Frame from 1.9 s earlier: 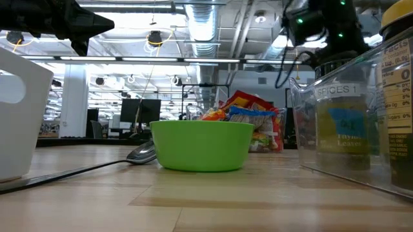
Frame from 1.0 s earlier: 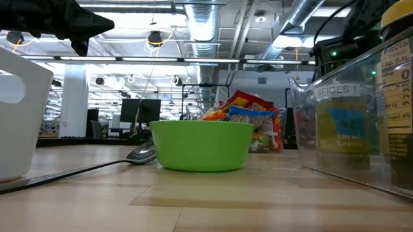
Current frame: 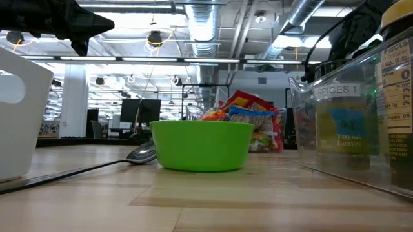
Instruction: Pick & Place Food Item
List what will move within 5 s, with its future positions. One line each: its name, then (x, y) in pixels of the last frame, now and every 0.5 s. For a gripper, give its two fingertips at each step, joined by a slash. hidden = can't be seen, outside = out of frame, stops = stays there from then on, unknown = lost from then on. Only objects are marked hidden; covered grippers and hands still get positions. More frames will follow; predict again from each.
robot's right gripper: outside (400, 156)/(400, 156) outside outside outside outside outside outside outside (406, 137)/(406, 137) (328, 99)/(328, 100)

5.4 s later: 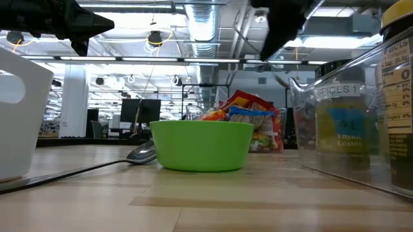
small metal spoon: (262, 57) (233, 44) (215, 37) (213, 39) (210, 29) (191, 45) (176, 55) stops
robot's left gripper: (117, 20)/(117, 20) (117, 20)/(117, 20) (117, 20)/(117, 20) (117, 20)/(117, 20) (119, 17)/(119, 16) (136, 26)/(136, 25) (146, 31)/(146, 30) (160, 32)/(158, 23) (178, 35)/(178, 21) (186, 36)/(186, 23) (186, 33)/(185, 25)
robot's right gripper: (263, 62)/(263, 62) (223, 31)/(223, 31) (213, 32)/(213, 32) (210, 31)/(211, 32) (204, 11)/(204, 12) (187, 37)/(187, 37) (175, 50)/(175, 51) (174, 48)/(174, 49) (175, 50)/(175, 51) stops

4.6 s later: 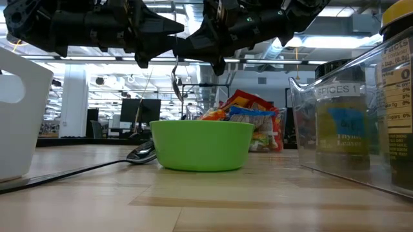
robot's right gripper: (175, 52)/(176, 53) (176, 53)/(176, 53) (176, 53)/(176, 53) (176, 53)/(176, 53) (176, 53)/(176, 53) (176, 53)/(176, 53) (176, 51)/(176, 55) (178, 53)/(179, 63) (202, 48)/(202, 61) (209, 57)/(209, 63) (210, 61)/(210, 62)

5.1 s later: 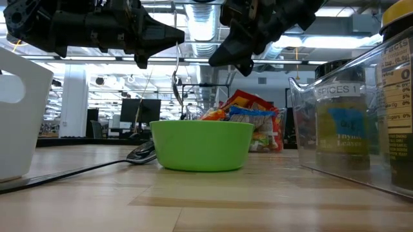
small metal spoon: (177, 57) (161, 28) hidden hidden hidden (14, 43) (3, 75) hidden hidden hidden hidden
robot's left gripper: (185, 32)/(185, 30) outside outside outside outside outside outside outside outside outside outside
robot's right gripper: (211, 63)/(211, 63) (212, 71)/(212, 71) (212, 72)/(212, 72) (211, 72)/(211, 72) (211, 73)/(211, 73) (210, 74)/(210, 74) (208, 71)/(208, 71) stops

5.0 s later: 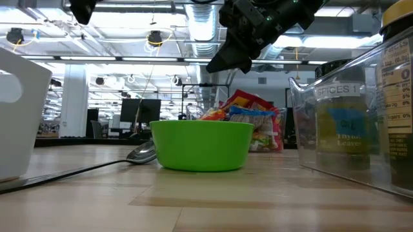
long metal serving spoon: (87, 167) (87, 167) (87, 167) (87, 167) (87, 167) (87, 167) (87, 167) (87, 167) (86, 167) (101, 132) (119, 88)
green plastic bowl: (202, 146) (202, 146) (202, 146) (202, 146) (202, 146) (202, 146) (202, 146) (202, 146) (203, 146) (208, 146) (214, 146)
robot's left gripper: outside (149, 41)/(148, 35) (142, 113)/(142, 109) (141, 131)/(141, 124) (145, 139)/(145, 132) (145, 136)/(144, 128) (147, 147)/(146, 139) (152, 148)/(151, 141) (151, 144)/(151, 143) (157, 120)/(157, 119) (167, 47)/(167, 47)

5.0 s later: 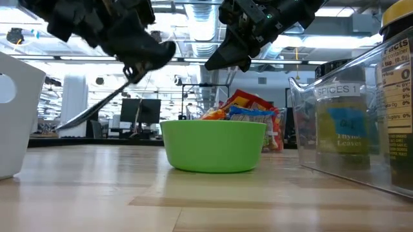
long metal serving spoon: (119, 88) (87, 57) (55, 26) (28, 20) (12, 44) hidden hidden hidden hidden hidden hidden
robot's left gripper: (167, 47)/(167, 47) outside outside (33, 4)/(33, 4) outside outside outside outside outside outside (179, 32)/(180, 31)

